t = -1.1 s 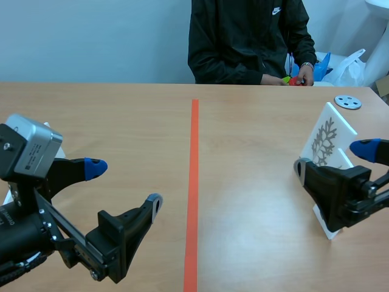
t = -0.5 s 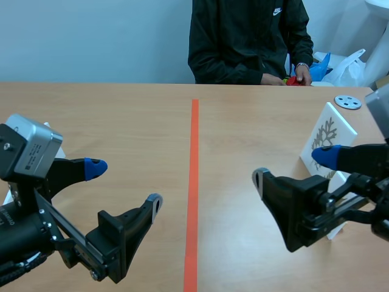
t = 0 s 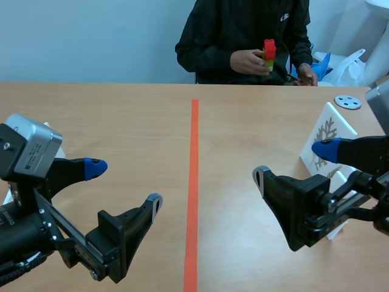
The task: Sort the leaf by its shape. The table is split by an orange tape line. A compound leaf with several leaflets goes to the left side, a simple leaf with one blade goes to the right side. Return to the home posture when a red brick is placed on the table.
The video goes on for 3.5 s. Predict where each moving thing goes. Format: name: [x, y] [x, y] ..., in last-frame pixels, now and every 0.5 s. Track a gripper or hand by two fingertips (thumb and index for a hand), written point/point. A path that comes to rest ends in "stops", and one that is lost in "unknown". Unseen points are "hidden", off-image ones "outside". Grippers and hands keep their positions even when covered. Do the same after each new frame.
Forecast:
red and green toy brick stack: [269, 55] [218, 117] [195, 201] [196, 207] stops
hand on the left: [264, 53]/[266, 63] [220, 114]/[205, 130] [220, 197]/[168, 214] [234, 176]/[187, 187] [262, 103]/[246, 111] [274, 72]/[274, 81] [275, 70]/[276, 81] [275, 69]/[275, 82]
hand on the right: [301, 81]/[312, 85] [307, 81]/[313, 85] [306, 84]/[313, 86] [302, 85]/[309, 87] [291, 85]/[298, 87] [279, 79]/[284, 86] [272, 74]/[276, 85] [271, 75]/[273, 85]
robot's right gripper: [258, 176]/[310, 151] [261, 173]/[314, 149] [274, 166]/[330, 148] [275, 173]/[331, 155] [246, 179]/[304, 156] stops

